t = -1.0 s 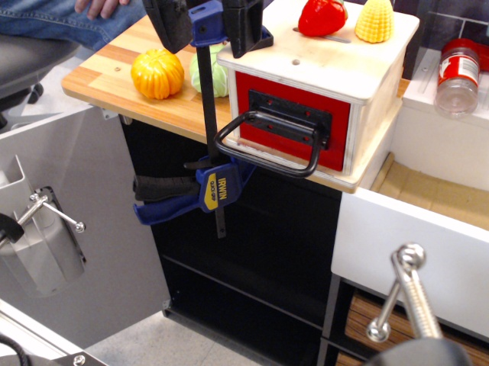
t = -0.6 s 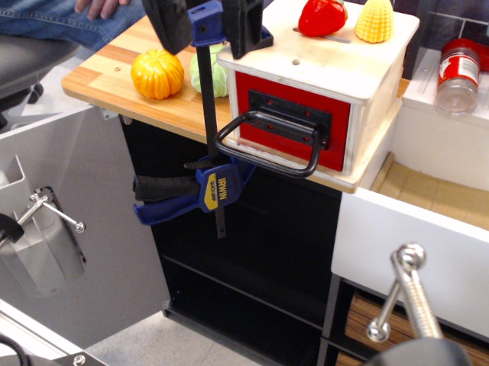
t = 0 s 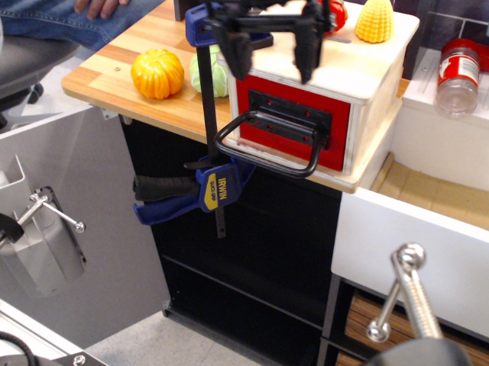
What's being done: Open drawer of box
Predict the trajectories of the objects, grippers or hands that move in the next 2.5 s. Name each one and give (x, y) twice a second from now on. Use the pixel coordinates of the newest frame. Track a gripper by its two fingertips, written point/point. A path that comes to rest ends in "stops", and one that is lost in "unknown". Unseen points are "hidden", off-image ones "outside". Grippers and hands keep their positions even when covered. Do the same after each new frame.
red-fronted wooden drawer with black handle: (292, 122) (292, 122) (292, 122) (286, 132) (274, 152) (268, 160)
black robot gripper: (241, 79)/(306, 83) (249, 129)/(309, 138) (243, 152)/(300, 164) (226, 175)/(284, 192) (194, 216)/(255, 237) (172, 242)/(233, 267)

